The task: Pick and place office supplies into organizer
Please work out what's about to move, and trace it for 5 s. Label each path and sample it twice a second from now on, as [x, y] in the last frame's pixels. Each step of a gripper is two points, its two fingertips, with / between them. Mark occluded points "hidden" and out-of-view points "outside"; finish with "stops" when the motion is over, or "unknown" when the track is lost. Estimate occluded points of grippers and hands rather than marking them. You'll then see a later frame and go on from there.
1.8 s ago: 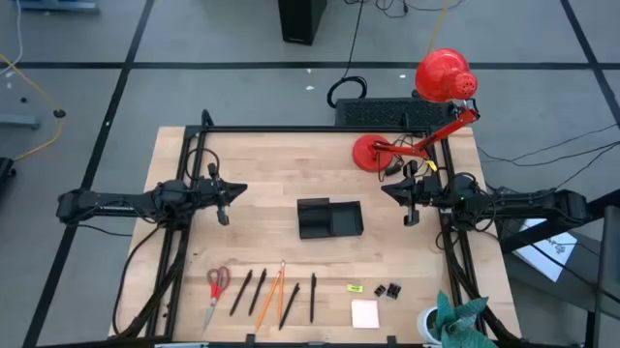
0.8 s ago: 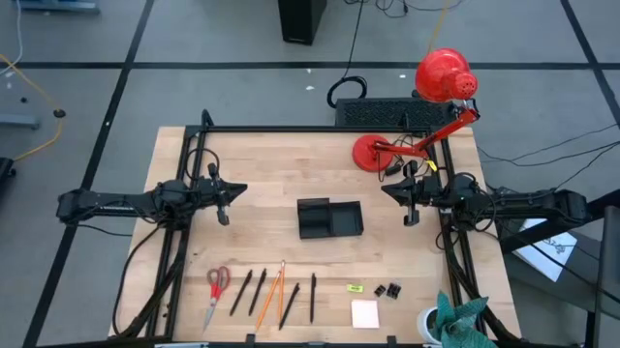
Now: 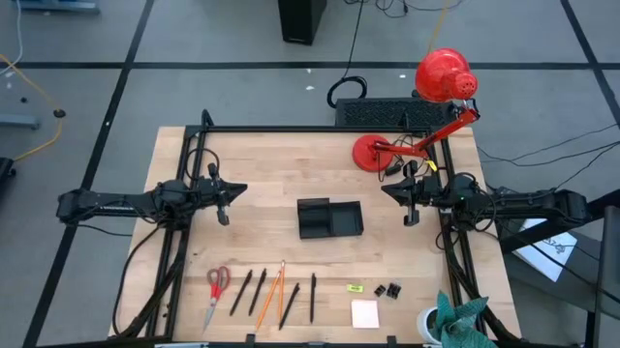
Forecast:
robot's left gripper: [248, 185]/[248, 187] [248, 185]/[248, 187] [248, 185]/[248, 187] [248, 185]/[248, 187] [248, 185]/[248, 187] [246, 182]/[247, 184] [241, 171]/[241, 173] [232, 163]/[232, 165] stops
robot's right gripper: [381, 189]/[381, 189] [381, 189]/[381, 189] [381, 189]/[381, 189] [381, 189]/[381, 189] [381, 188]/[381, 188] [382, 188]/[382, 188] [375, 194]/[375, 192] [386, 231]/[384, 222] [395, 261]/[393, 248] [395, 277]/[395, 264] [399, 286]/[399, 273]

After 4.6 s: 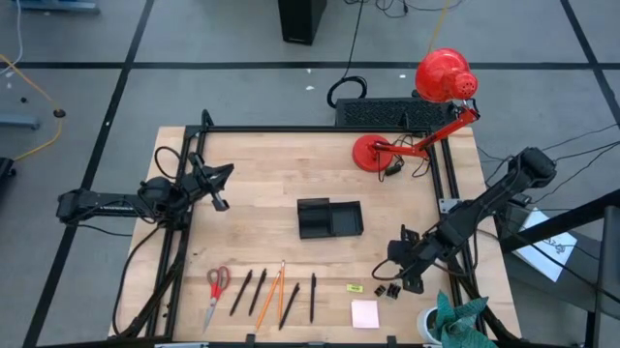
black binder clip: [395, 288] [395, 288] [395, 288] [395, 288] [395, 287] [394, 286] [386, 277] [372, 264] [357, 250] hidden hidden
robot's right gripper: [396, 278]/[396, 266] [397, 285]/[397, 272] [396, 290]/[395, 277] [397, 291]/[396, 278] [400, 288]/[400, 280] [398, 288]/[397, 279] [396, 283]/[395, 275] [395, 281]/[395, 280] [372, 257]/[372, 257] [334, 233]/[334, 233] [317, 224]/[317, 224]

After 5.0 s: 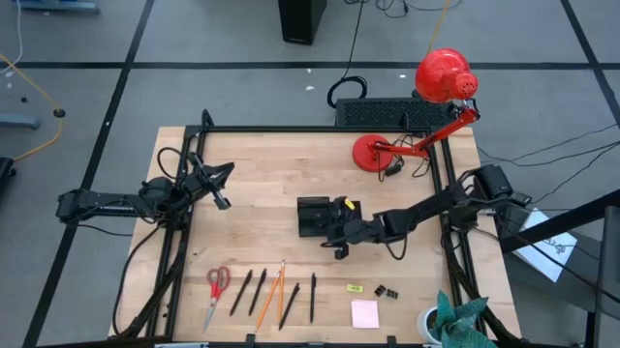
robot's right gripper: [317, 224]/[317, 224] [318, 227]/[318, 226] [317, 227]/[317, 226] [315, 228]/[315, 224] [313, 217]/[313, 216] [314, 219]/[314, 219] [341, 218]/[341, 218] [354, 221]/[354, 221] [348, 217]/[348, 217] [368, 241]/[368, 241] [395, 285]/[394, 281]

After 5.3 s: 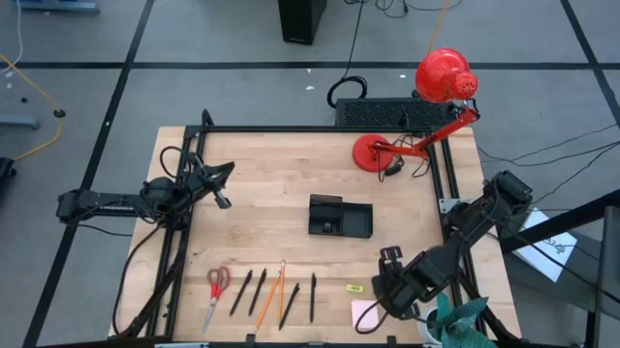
black binder clip: hidden hidden hidden hidden [389, 294] [389, 294] [388, 294] [388, 293] [388, 292] hidden [346, 251]
robot's right gripper: [389, 292]/[386, 280] [388, 309]/[389, 294] [391, 303]/[394, 290] [396, 299]/[399, 287] [394, 297]/[394, 297] [392, 303]/[393, 295] [387, 302]/[390, 292] [388, 297]/[388, 296] [394, 290]/[394, 290] [394, 273]/[394, 273] [349, 249]/[349, 249]

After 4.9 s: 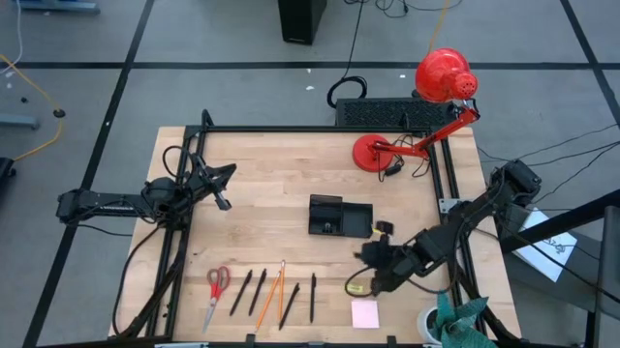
black binder clip: [357, 255] [325, 235] [318, 227] stops
robot's right gripper: [360, 253]/[360, 253] [328, 233]/[328, 232] [323, 220]/[323, 220] [323, 223]/[323, 223] [322, 223]/[322, 220] [322, 227]/[322, 219] [337, 267]/[335, 257] [363, 299]/[361, 289] [376, 302]/[374, 293] [380, 301]/[377, 287] [380, 298]/[377, 288]

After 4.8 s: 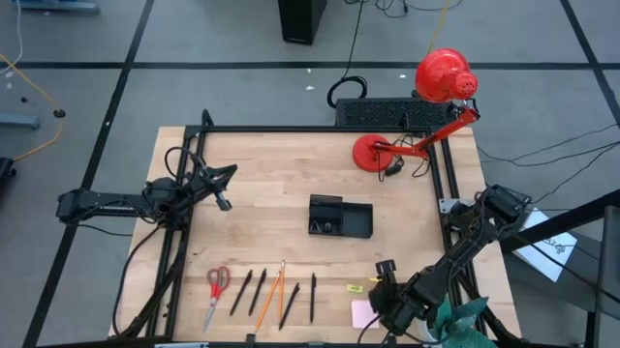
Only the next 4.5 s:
black binder clip: hidden hidden hidden hidden hidden hidden [325, 237] [318, 221] stops
robot's right gripper: [381, 298]/[378, 286] [379, 300]/[377, 294] [380, 300]/[379, 296] [379, 297]/[379, 295] [377, 292]/[377, 292] [354, 266]/[354, 266] [327, 233]/[327, 233] [324, 220]/[324, 220] stops

